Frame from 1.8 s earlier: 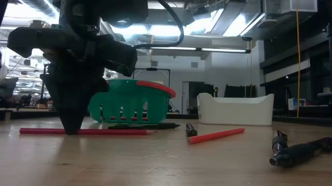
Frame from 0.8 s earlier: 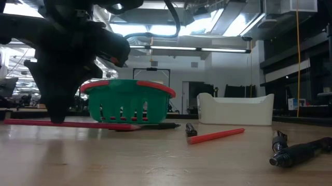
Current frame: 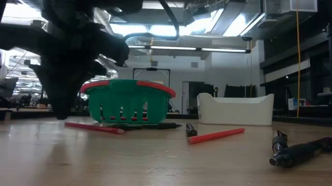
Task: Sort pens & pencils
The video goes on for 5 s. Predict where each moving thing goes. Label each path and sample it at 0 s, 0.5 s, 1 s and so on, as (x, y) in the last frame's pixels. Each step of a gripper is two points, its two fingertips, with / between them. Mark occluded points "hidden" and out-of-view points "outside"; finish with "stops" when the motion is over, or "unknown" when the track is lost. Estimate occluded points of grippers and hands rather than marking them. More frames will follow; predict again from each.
robot's left gripper: (62, 120)/(62, 120) (79, 115)/(79, 115) (97, 77)/(97, 77) (59, 61)/(59, 61) outside outside outside outside outside outside outside
robot's right gripper: outside outside (188, 5)/(190, 6) outside (127, 27)/(127, 35) (94, 59)/(98, 64) (95, 71)/(103, 75) (85, 109)/(94, 112) (59, 102)/(72, 107) (73, 109)/(85, 113) (92, 116)/(103, 118)

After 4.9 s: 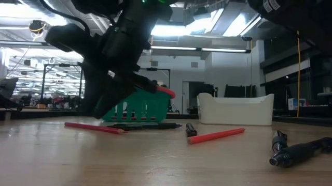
dark red pencil: (94, 128) (94, 128) (94, 128) (94, 128) (96, 128) (97, 128) (91, 129) stops
robot's right gripper: (87, 113)/(98, 116) (93, 116)/(104, 119) (91, 125)/(102, 128) (92, 127)/(103, 129) (97, 129)/(104, 130) (103, 131)/(107, 132) (97, 131)/(98, 131) (90, 131)/(95, 133) (92, 136)/(102, 138) (96, 152)/(106, 153) (106, 153)/(115, 154)

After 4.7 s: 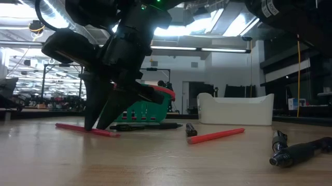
dark red pencil: (87, 130) (90, 129) (98, 129) (115, 129) (126, 129) (132, 129) (135, 129) (135, 129) (136, 128) (135, 127) (131, 125)
black pen with rubber grip: (147, 127) (147, 127) (147, 127) (151, 126) (152, 125) stops
robot's right gripper: (96, 151)/(106, 152) (113, 154)/(123, 154) (120, 153)/(125, 153) (132, 152)/(134, 152) (157, 135)/(158, 135) (155, 134)/(156, 134) (148, 136)/(155, 135) (152, 134)/(153, 134) (153, 128)/(153, 128) (151, 126)/(151, 126) (146, 125)/(146, 125)

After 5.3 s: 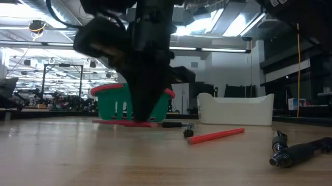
dark red pencil: (127, 123) (136, 94) (146, 65) (144, 64) (143, 62) (140, 67) (134, 81) (135, 82) (135, 82) (135, 83) (134, 99)
robot's right gripper: (140, 120)/(140, 120) (150, 75)/(150, 75) (158, 62)/(158, 62) (160, 53)/(160, 53) (150, 58)/(150, 58) (146, 63)/(146, 63) (145, 82)/(145, 83) (150, 83)/(150, 83) (151, 83)/(151, 83) (150, 84)/(150, 84) (146, 91)/(147, 91)

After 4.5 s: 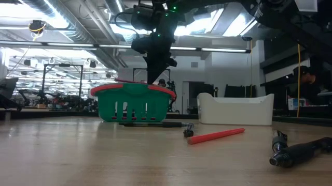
dark red pencil: (135, 83) (134, 99) (134, 115) (134, 118) stops
robot's left gripper: outside outside outside outside outside (92, 55)/(92, 55) (189, 88)/(189, 88) (218, 102)/(218, 102) (222, 108)/(222, 108) (231, 104)/(238, 102) (225, 121)/(232, 119)
robot's right gripper: (150, 84)/(150, 84) (146, 91)/(147, 91) (146, 86)/(146, 86) (143, 35)/(143, 36) (193, 18)/(194, 19) outside outside outside outside stops

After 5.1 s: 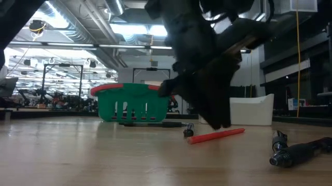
orange-red pencil: (216, 136) (208, 135) (206, 134) (206, 134) (208, 134) (211, 134) (213, 134) (217, 135) (220, 136) stops
robot's left gripper: (222, 128)/(229, 126) (223, 133)/(230, 132) (233, 111)/(240, 108) (210, 117)/(216, 116) (210, 132)/(216, 132) (210, 146)/(216, 146) (211, 148)/(212, 148) (223, 140)/(223, 140) (222, 133)/(222, 133) (223, 132)/(224, 132) (224, 133)/(225, 133)

